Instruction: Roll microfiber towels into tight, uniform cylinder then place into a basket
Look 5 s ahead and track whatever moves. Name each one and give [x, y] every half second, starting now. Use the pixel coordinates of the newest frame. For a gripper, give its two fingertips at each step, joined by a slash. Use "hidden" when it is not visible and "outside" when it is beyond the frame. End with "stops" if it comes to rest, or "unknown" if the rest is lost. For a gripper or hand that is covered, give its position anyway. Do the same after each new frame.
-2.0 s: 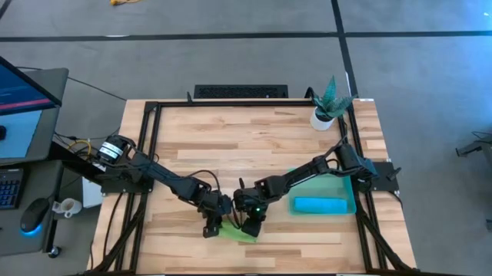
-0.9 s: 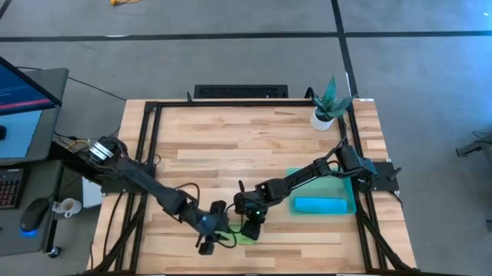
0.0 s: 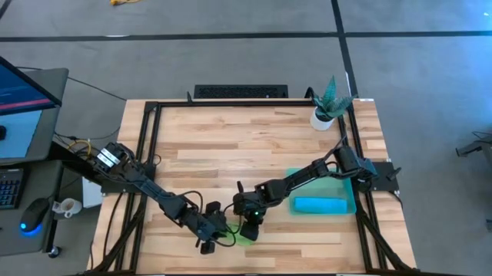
green microfiber towel: [234, 234] [233, 234] [234, 231] [235, 229] [235, 228] [234, 228] [233, 227] [231, 226] stops
robot's left gripper: [226, 232]/[225, 236] [224, 232]/[223, 237] [224, 232]/[223, 236] [224, 231]/[224, 235] [224, 230]/[224, 235] [224, 230]/[224, 234] [224, 230]/[224, 234] [226, 229]/[225, 234] [222, 219]/[221, 224] [221, 218]/[221, 225] [221, 219]/[221, 232]
robot's right gripper: [248, 235]/[248, 232] [245, 236]/[247, 230] [246, 232]/[247, 226] [252, 217]/[252, 209] [248, 240]/[245, 231] [245, 240]/[239, 227] [243, 235]/[238, 222] [244, 228]/[241, 217] [244, 223]/[243, 218] stops

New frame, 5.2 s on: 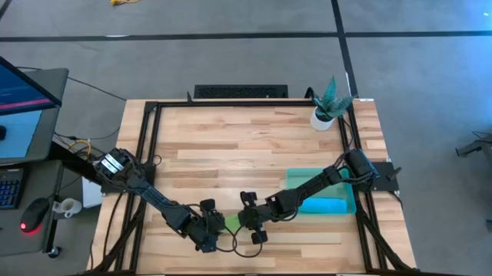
green microfiber towel: [230, 224] [232, 223] [248, 209] [265, 196] [281, 182] [295, 176] [310, 176] [312, 177] [313, 178] stops
robot's left gripper: [220, 219]/[221, 230] [223, 220]/[223, 221] [239, 209]/[239, 211] [257, 196]/[257, 198] [272, 178]/[272, 180] [287, 169]/[287, 170] [300, 175]/[300, 176] [301, 177]/[301, 178] [302, 175]/[301, 181] [306, 173]/[305, 182] [297, 192]/[295, 199]
robot's right gripper: [244, 223]/[243, 218] [245, 223]/[245, 222] [258, 210]/[258, 208] [272, 200]/[272, 199] [287, 187]/[287, 186] [302, 176]/[302, 175] [318, 177]/[318, 176] [322, 179]/[322, 178] [322, 180]/[322, 179] [325, 181]/[325, 180] [324, 184]/[324, 183]

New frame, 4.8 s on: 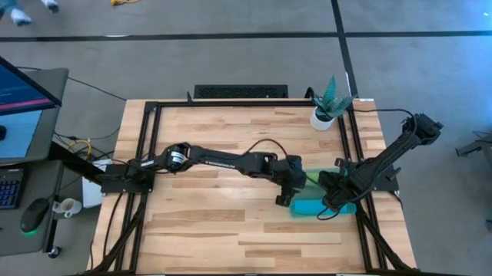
robot's left gripper: [304, 180]/[302, 188] [289, 199]/[287, 206] [286, 196]/[283, 202] [284, 188]/[282, 195] [277, 166]/[276, 173] [267, 166]/[267, 173] [238, 163]/[238, 170] [208, 160]/[207, 167] [197, 161]/[196, 168] stops
robot's right gripper: [325, 181]/[325, 180] [325, 186]/[325, 185] [325, 187]/[326, 183] [329, 187]/[332, 178] [326, 179]/[328, 173] [310, 177]/[312, 172] [296, 167]/[297, 161] [302, 160]/[303, 154] [302, 162]/[303, 157] [307, 157]/[308, 152] [310, 158]/[311, 153]

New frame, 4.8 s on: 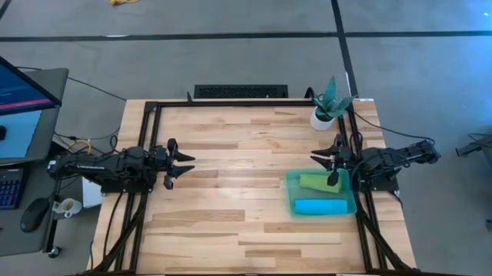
robot's left gripper: [196, 159]/[195, 166] [196, 161]/[196, 168] [196, 160]/[196, 167] [196, 155]/[196, 162] [194, 151]/[195, 155] [194, 151]/[195, 156] [192, 155]/[192, 162] [193, 160]/[192, 167] stops

